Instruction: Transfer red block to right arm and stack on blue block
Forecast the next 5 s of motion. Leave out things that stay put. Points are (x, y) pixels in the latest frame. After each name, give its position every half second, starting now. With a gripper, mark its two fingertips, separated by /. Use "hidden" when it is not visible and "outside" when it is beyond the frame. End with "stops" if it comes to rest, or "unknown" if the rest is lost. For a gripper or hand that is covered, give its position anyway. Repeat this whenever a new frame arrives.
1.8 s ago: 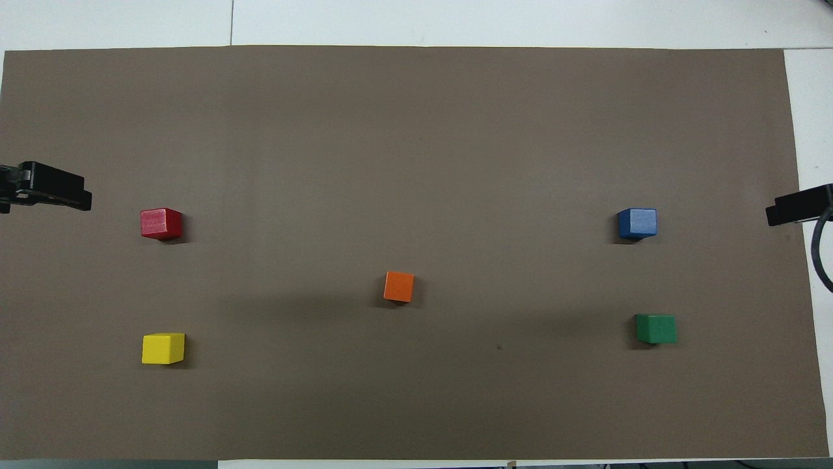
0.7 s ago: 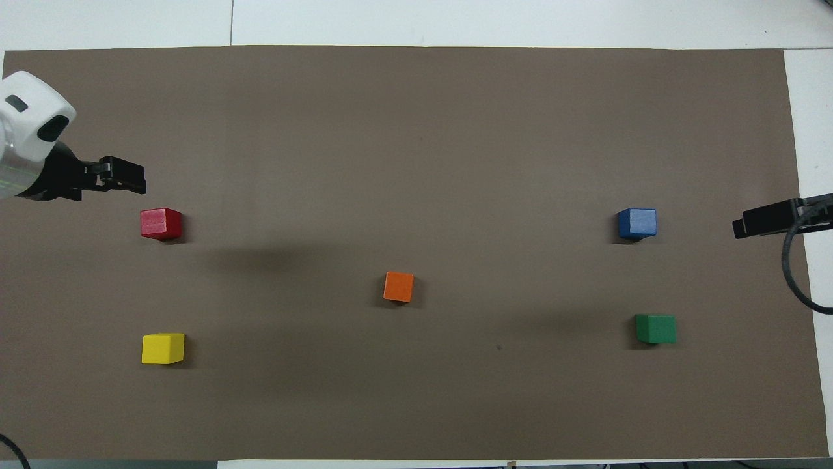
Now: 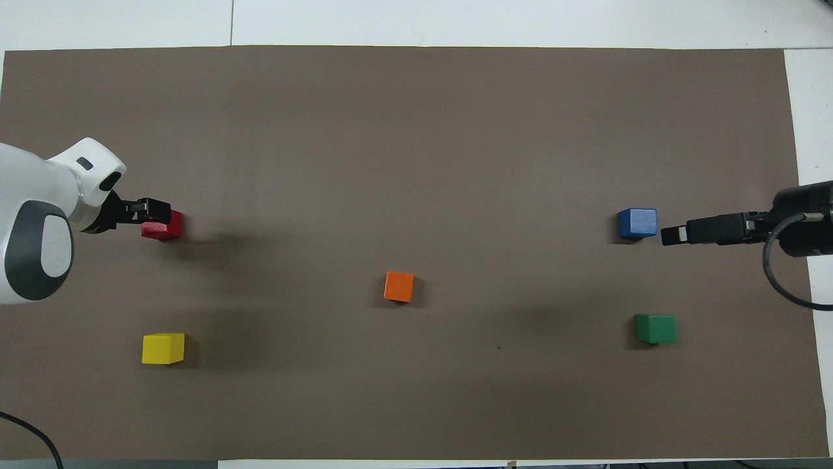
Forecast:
red block: (161, 224) (162, 224) (167, 224) (196, 235) (244, 250) (362, 279) (394, 282) stops
robot's left gripper: (170, 218)/(120, 223) (183, 214)/(137, 219) (181, 220)/(155, 223) (190, 200)/(168, 222) (257, 231)/(244, 271) (369, 260)/(374, 302) (406, 261)/(415, 300) (395, 264)/(404, 302) (393, 265)/(403, 303) (394, 266)/(403, 305) (386, 254)/(394, 312)
robot's right gripper: (664, 236)/(643, 237) (578, 246)/(583, 245) (511, 260)/(545, 255) (461, 270)/(516, 257) (433, 285)/(490, 267) (395, 280)/(445, 266) (376, 294)/(422, 277) (382, 292)/(429, 272) (380, 293)/(417, 277) (380, 293)/(408, 281) (380, 290)/(409, 278)

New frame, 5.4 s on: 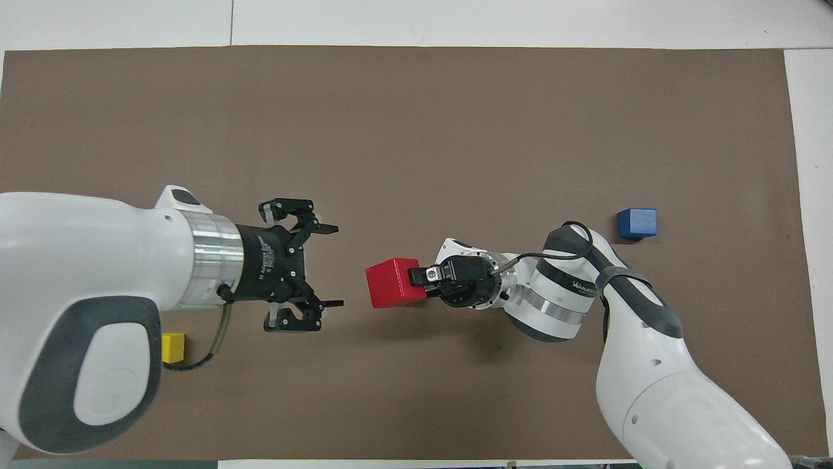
red block: (396, 283) (416, 252) (487, 178) (505, 183) (559, 188) (618, 208) (642, 225) (647, 227) (653, 226) stops
robot's left gripper: (296, 216)/(303, 283) (206, 203)/(197, 266) (157, 201)/(107, 240) (136, 207)/(71, 228) (133, 211)/(66, 231) (139, 200)/(73, 220) (150, 202)/(83, 220) (155, 205)/(88, 221) stops
robot's right gripper: (381, 287)/(411, 276) (432, 232)/(463, 214) (473, 192)/(491, 168) (505, 197)/(499, 177) (577, 194)/(550, 184) (642, 201)/(605, 199) (661, 219)/(625, 222) (669, 227)/(636, 230) (669, 224)/(638, 226) (671, 217)/(640, 218) (669, 217)/(637, 217)

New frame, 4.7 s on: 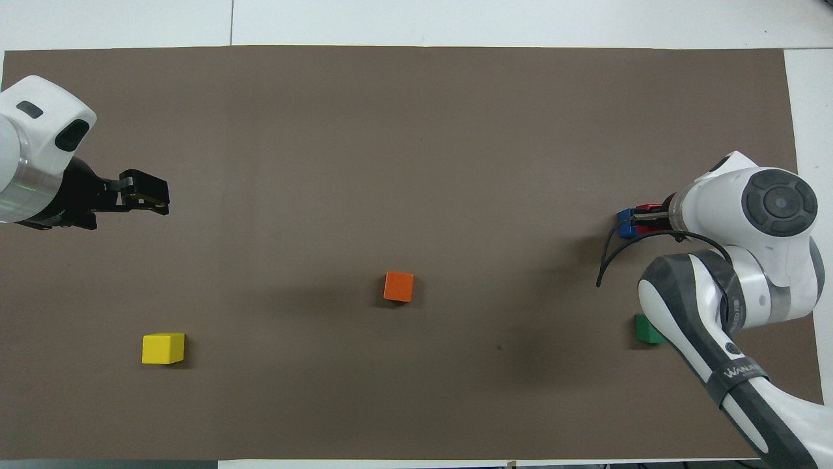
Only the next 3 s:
robot's right gripper: (671, 216)/(640, 217) (672, 217)/(634, 217) (696, 207)/(642, 208) (771, 176)/(704, 181) outside/(758, 216) outside/(783, 218) outside/(769, 223)

